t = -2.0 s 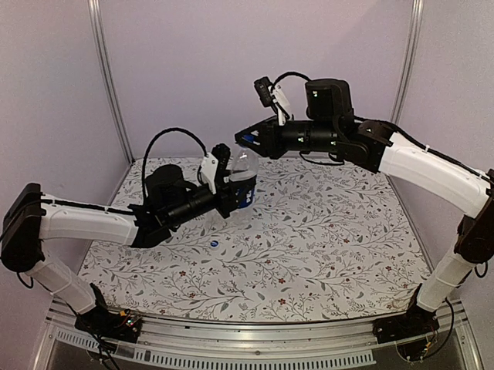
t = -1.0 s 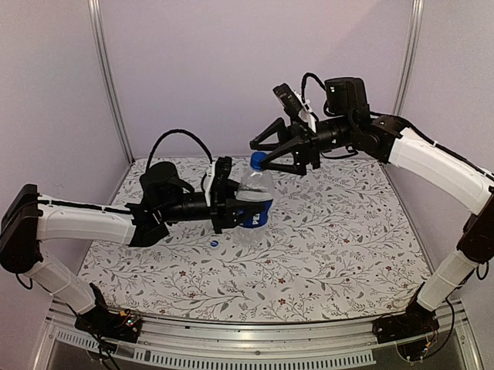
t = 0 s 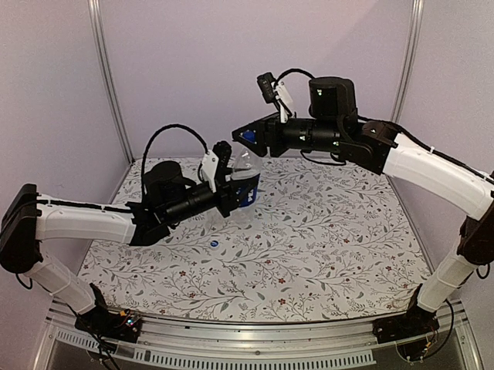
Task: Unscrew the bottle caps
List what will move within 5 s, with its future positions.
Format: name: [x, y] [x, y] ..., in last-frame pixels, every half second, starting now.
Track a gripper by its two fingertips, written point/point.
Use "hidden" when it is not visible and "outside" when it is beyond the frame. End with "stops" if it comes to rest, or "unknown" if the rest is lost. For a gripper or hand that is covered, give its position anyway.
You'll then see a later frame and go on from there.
clear Pepsi bottle with blue label: [244, 186] [243, 186] [243, 186] [251, 194] [254, 201] [251, 192] [246, 183] [243, 183] [243, 184] [248, 192] [255, 203]
blue bottle cap: [249, 138] [249, 139] [249, 140] [256, 148] [265, 155] [261, 145] [252, 135] [251, 135] [251, 136] [252, 145] [255, 155]
robot's left gripper: [249, 173]/[257, 181] [247, 173]/[255, 180] [247, 173]/[255, 181] [257, 181]/[262, 191] [263, 193]/[264, 204] [257, 180]/[262, 189] [250, 171]/[257, 178] [247, 170]/[254, 177] [247, 171]/[254, 177] [259, 182]/[263, 192] [264, 197]/[265, 207]
robot's right gripper: [233, 135]/[248, 129] [234, 138]/[244, 133] [236, 138]/[242, 135] [245, 147]/[248, 141] [260, 159]/[256, 151] [257, 139]/[262, 126] [242, 120]/[258, 114] [241, 131]/[252, 128] [242, 133]/[248, 130] [242, 146]/[244, 140] [258, 159]/[254, 152]

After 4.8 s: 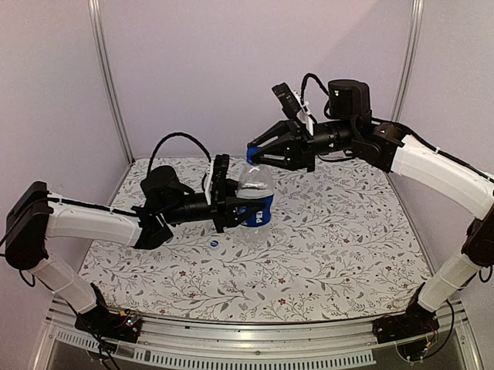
clear Pepsi bottle with blue label: [255, 203] [255, 203] [249, 193] [246, 190] [244, 190] [243, 190] [243, 191] [250, 201] [252, 205] [250, 200] [248, 190]
blue bottle cap: [254, 155] [257, 156] [253, 147] [251, 146] [250, 146] [249, 145] [249, 146] [254, 156] [256, 159] [255, 155] [253, 145]
robot's left gripper: [264, 194]/[265, 204] [263, 195]/[264, 204] [255, 185]/[260, 192] [250, 183]/[256, 188] [248, 182]/[254, 187] [247, 181]/[254, 186] [247, 181]/[253, 186] [257, 191]/[260, 199] [261, 205]/[261, 213] [257, 193]/[259, 201] [253, 182]/[259, 189]
robot's right gripper: [253, 156]/[250, 149] [258, 156]/[253, 144] [248, 136]/[260, 124] [241, 130]/[256, 124] [238, 141]/[249, 137] [238, 142]/[246, 139] [238, 144]/[244, 141] [248, 155]/[247, 149] [255, 167]/[250, 161] [256, 158]/[253, 141] [248, 125]/[263, 117]

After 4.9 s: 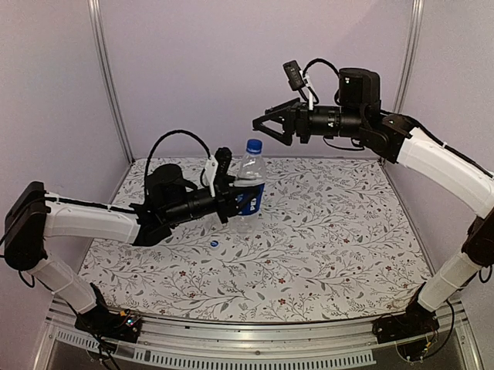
clear Pepsi bottle with blue label: [249, 191] [245, 188] [243, 188] [245, 195] [247, 203] [248, 204] [245, 196] [242, 188] stops
blue bottle cap: [254, 146] [251, 142] [251, 142] [253, 149] [256, 156] [256, 157] [252, 149] [247, 142] stops
robot's left gripper: [254, 183]/[259, 190] [248, 179]/[255, 185] [245, 176]/[252, 181] [246, 177]/[253, 183] [256, 191]/[258, 200] [258, 201]/[257, 210] [256, 195]/[256, 203] [249, 181]/[253, 187] [245, 175]/[251, 181] stops
robot's right gripper: [253, 125]/[265, 116] [238, 134]/[256, 128] [240, 139]/[249, 136] [241, 141]/[246, 138] [255, 155]/[254, 148] [259, 164]/[254, 157] [261, 166]/[253, 147] [259, 142]/[262, 127] [239, 130]/[254, 123] [234, 135]/[244, 130] [235, 139]/[240, 136]

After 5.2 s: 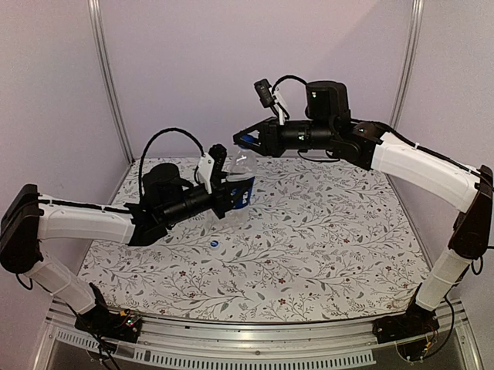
clear Pepsi bottle with blue label: [241, 187] [247, 199] [249, 211] [250, 210] [247, 200] [243, 191] [241, 187] stops
blue bottle cap: [246, 140] [253, 153] [259, 165] [261, 164] [258, 155] [253, 146] stops
robot's left gripper: [244, 177]/[250, 183] [254, 191]/[257, 200] [260, 211]/[258, 220] [260, 206]/[260, 215] [252, 188]/[256, 195] [247, 180]/[253, 185] [244, 178]/[250, 184] stops
robot's right gripper: [235, 139]/[240, 137] [244, 154]/[243, 147] [257, 172]/[251, 165] [257, 169]/[248, 153] [259, 140]/[264, 124] [246, 131]/[263, 125] [239, 136]/[251, 132] [238, 139]/[249, 136] stops

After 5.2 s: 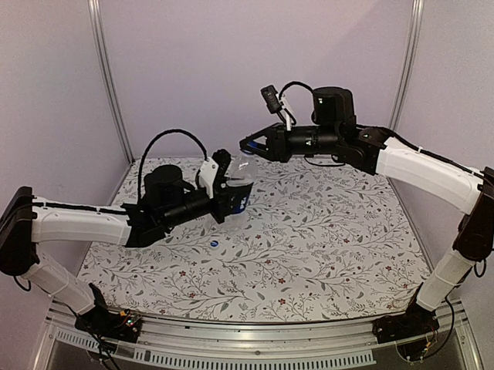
clear Pepsi bottle with blue label: [239, 191] [247, 211] [249, 219] [248, 217] [248, 215] [248, 212] [247, 201] [244, 185] [242, 184] stops
blue bottle cap: [251, 146] [259, 163] [262, 168] [261, 167] [260, 165] [259, 162] [257, 151] [250, 137] stops
robot's left gripper: [244, 183]/[250, 190] [257, 206]/[256, 215] [260, 216]/[256, 224] [259, 214]/[256, 222] [260, 215]/[256, 222] [259, 207]/[256, 213] [256, 193]/[256, 199] [251, 178]/[255, 183] [246, 175]/[253, 180] stops
robot's right gripper: [243, 144]/[247, 141] [256, 164]/[252, 157] [262, 171]/[254, 164] [261, 170]/[253, 163] [262, 171]/[254, 164] [257, 166]/[250, 155] [259, 159]/[254, 139] [250, 120]/[266, 114] [237, 130]/[254, 127] [240, 133]/[249, 131] [241, 133]/[247, 132]

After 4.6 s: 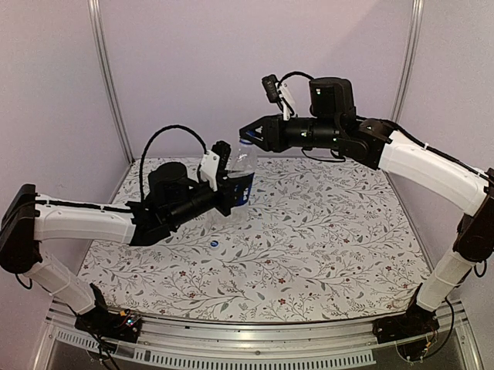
clear Pepsi bottle with blue label: [240, 183] [239, 183] [240, 184] [242, 202] [233, 210] [207, 186] [195, 172] [194, 171] [194, 171] [196, 176] [206, 191]
blue bottle cap: [249, 135] [248, 135] [248, 136] [249, 149] [260, 148] [271, 185] [263, 230] [261, 244] stops
robot's left gripper: [244, 175]/[250, 179] [243, 175]/[249, 179] [244, 175]/[250, 180] [251, 197]/[252, 204] [245, 210]/[244, 218] [214, 176]/[217, 182] [198, 162]/[204, 168] [199, 162]/[205, 168] [199, 162]/[205, 168] [198, 162]/[205, 169] [211, 185]/[216, 192]
robot's right gripper: [240, 133]/[248, 132] [241, 133]/[247, 132] [240, 133]/[245, 130] [248, 151]/[246, 145] [257, 145]/[256, 139] [271, 188]/[275, 184] [256, 235]/[260, 231] [256, 244]/[259, 239] [256, 246]/[261, 241] [257, 248]/[267, 237] [252, 194]/[267, 175]

